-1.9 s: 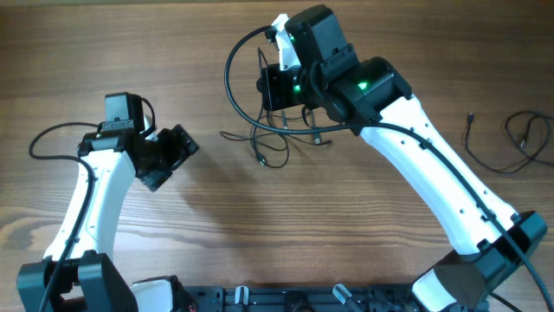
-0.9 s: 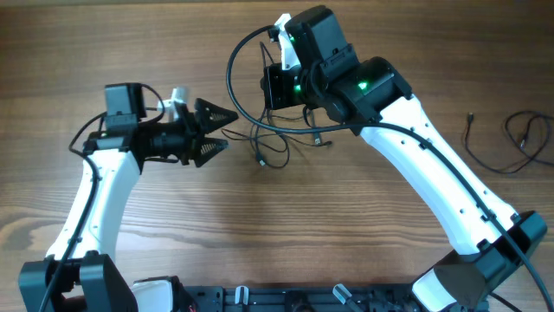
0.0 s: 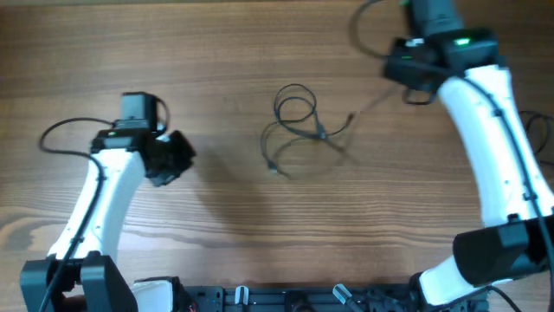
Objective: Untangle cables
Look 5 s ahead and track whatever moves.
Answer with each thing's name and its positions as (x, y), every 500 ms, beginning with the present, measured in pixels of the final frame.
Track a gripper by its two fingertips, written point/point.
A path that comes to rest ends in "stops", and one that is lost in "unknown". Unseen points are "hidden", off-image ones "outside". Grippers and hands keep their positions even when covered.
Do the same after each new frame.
thin black cable: (299, 130) (342, 143) (307, 148) (283, 153) (278, 154) (278, 154) (278, 154) (274, 154) (241, 147) (199, 157) (206, 157)
thick black USB cable: (333, 120) (359, 130) (309, 116) (283, 110) (290, 113) (290, 113) (290, 113) (301, 121) (316, 128) (355, 132) (341, 136)
robot's left gripper: (188, 164)/(190, 162) (165, 162)/(170, 153) (194, 163)/(211, 146) (219, 160)/(240, 144) (235, 184)/(259, 162) (238, 191)/(258, 164) (242, 193)/(257, 170) (243, 175)/(243, 175) (178, 164)/(178, 164) (127, 179)/(127, 179) (138, 174)/(138, 174)
robot's right gripper: (408, 72)/(408, 72) (415, 79)/(415, 79) (291, 48)/(291, 48) (260, 52)/(260, 52) (272, 55)/(272, 55) (272, 55)/(272, 55) (272, 55)/(272, 56) (290, 71)/(290, 72) (393, 84)/(393, 85) (471, 91)/(471, 91) (439, 73)/(439, 73)

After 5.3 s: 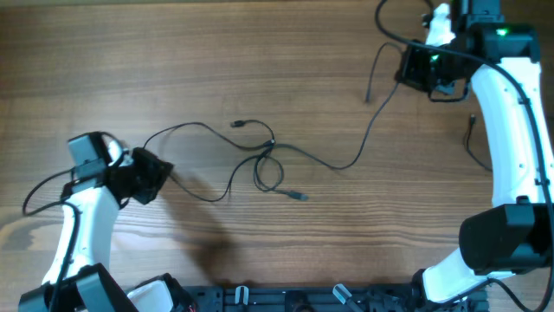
thin black cable: (210, 157) (228, 153) (228, 153) (228, 153) (228, 153) (228, 153) (228, 153) (231, 148) (233, 145) (232, 151) (230, 157)
thick black USB cable: (333, 139) (319, 153) (318, 153) (318, 146) (319, 144) (319, 144) (319, 144) (323, 137) (329, 129) (332, 128) (336, 127)
robot's left gripper: (172, 166)/(172, 166) (197, 168)/(197, 168) (195, 168)/(196, 168) (195, 168)/(195, 168) (194, 168)/(194, 168) (193, 169)/(193, 169) (193, 169)/(193, 169) (193, 170)/(193, 170) (154, 175)/(155, 175) (138, 184)/(138, 183) (138, 183)/(138, 183)
robot's right gripper: (394, 79)/(394, 79) (337, 98)/(361, 100) (354, 120)/(379, 124) (308, 119)/(331, 118) (261, 162)/(277, 155) (244, 173)/(261, 166) (247, 175)/(262, 172) (260, 177)/(260, 177) (334, 114)/(334, 114) (337, 117)/(338, 118) (352, 139)/(352, 140)

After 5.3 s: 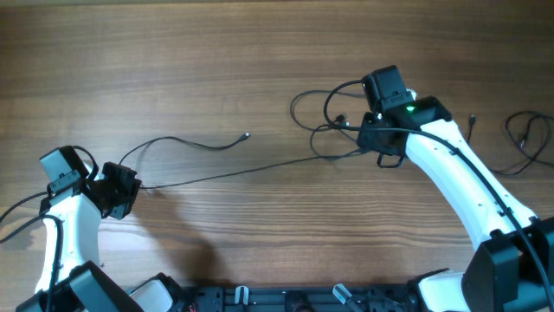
thin black cable: (229, 160) (225, 164) (223, 167) (233, 169) (243, 167) (251, 165) (251, 168) (251, 172) (260, 172) (258, 168) (247, 174)
thick black USB cable: (338, 126) (341, 122) (342, 121) (331, 127) (326, 129) (322, 131) (322, 136) (322, 140) stops
robot's left gripper: (139, 183)/(139, 183) (138, 184)/(138, 183) (137, 185)/(137, 184) (166, 171)/(176, 154) (214, 160)/(233, 146) (226, 155)/(244, 141) (224, 162)/(231, 156) (219, 164)/(222, 162) (245, 155)/(260, 148) (225, 142)/(245, 138) (177, 159)/(200, 152)
robot's right gripper: (381, 139)/(382, 140) (414, 136)/(414, 137) (331, 129)/(331, 129) (301, 136)/(302, 136) (301, 137)/(301, 137) (294, 145)/(295, 145) (330, 148)/(356, 152) (319, 152)/(342, 158) (326, 145)/(350, 153) (348, 145)/(372, 153) (356, 132)/(381, 142)

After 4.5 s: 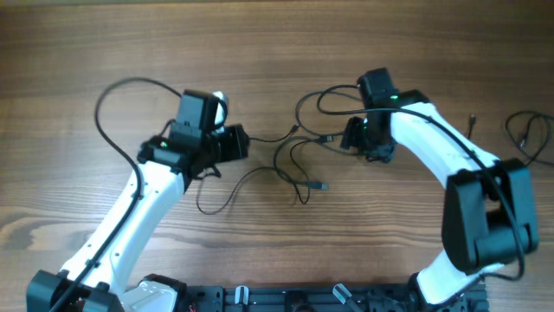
thin black cable: (258, 168) (247, 174) (246, 175) (245, 175) (252, 172) (234, 184) (225, 199) (225, 199) (224, 199) (219, 196) (217, 189)
robot's left gripper: (225, 142)/(245, 138) (177, 159)/(200, 152) (171, 186)/(200, 179) (152, 181)/(188, 174) (223, 144)/(250, 143) (123, 164)/(153, 152) (180, 148)/(209, 138) (259, 135)/(284, 128) (289, 164)/(315, 160) (299, 170)/(299, 170) (281, 112)/(281, 112)
robot's right gripper: (348, 145)/(372, 153) (356, 132)/(381, 142) (356, 133)/(382, 143) (356, 134)/(382, 144) (356, 134)/(382, 144) (352, 134)/(378, 143) (352, 134)/(378, 143) (358, 137)/(384, 149) (385, 138)/(410, 153) (380, 138)/(406, 152) (328, 141)/(355, 146)

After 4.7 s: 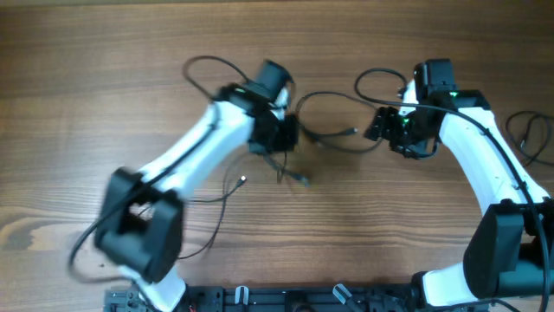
thin black cable: (216, 195) (218, 186) (212, 180) (203, 181) (195, 184) stops
thick black USB cable: (325, 137) (321, 133) (316, 131) (311, 131) (307, 132) stops
robot's left gripper: (293, 144)/(293, 144) (286, 113)/(286, 113) (278, 89)/(278, 89) (206, 104)/(206, 104) (179, 115)/(179, 115) (179, 121)/(179, 121) stops
robot's right gripper: (362, 135)/(388, 146) (310, 141)/(335, 143) (311, 135)/(338, 143) (336, 131)/(364, 141) (341, 140)/(368, 149) (352, 119)/(377, 129) (361, 116)/(387, 116) (362, 117)/(387, 115) (363, 123)/(384, 121) (360, 125)/(378, 124) (366, 128)/(367, 128)

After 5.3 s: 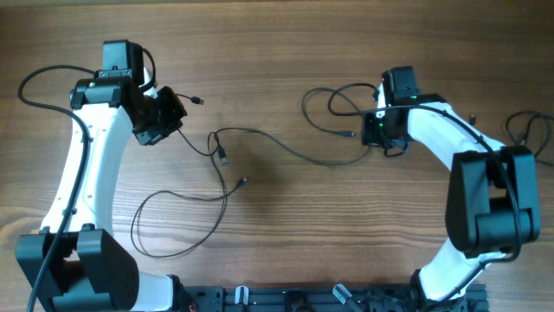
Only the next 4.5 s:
thick black USB cable: (307, 133) (368, 120) (424, 127) (443, 145) (444, 152) (448, 149) (454, 147) (475, 145) (504, 143) (504, 143)
robot's left gripper: (180, 123)/(180, 123) (168, 124)/(168, 124) (146, 132)/(146, 132) (161, 130)/(161, 130) stops
robot's right gripper: (373, 140)/(373, 140) (483, 107)/(483, 107) (540, 127)/(540, 127) (509, 101)/(531, 124) (389, 115)/(414, 123) (337, 162)/(357, 163) (345, 162)/(346, 162) (418, 129)/(419, 129) outside (536, 120)/(552, 142)

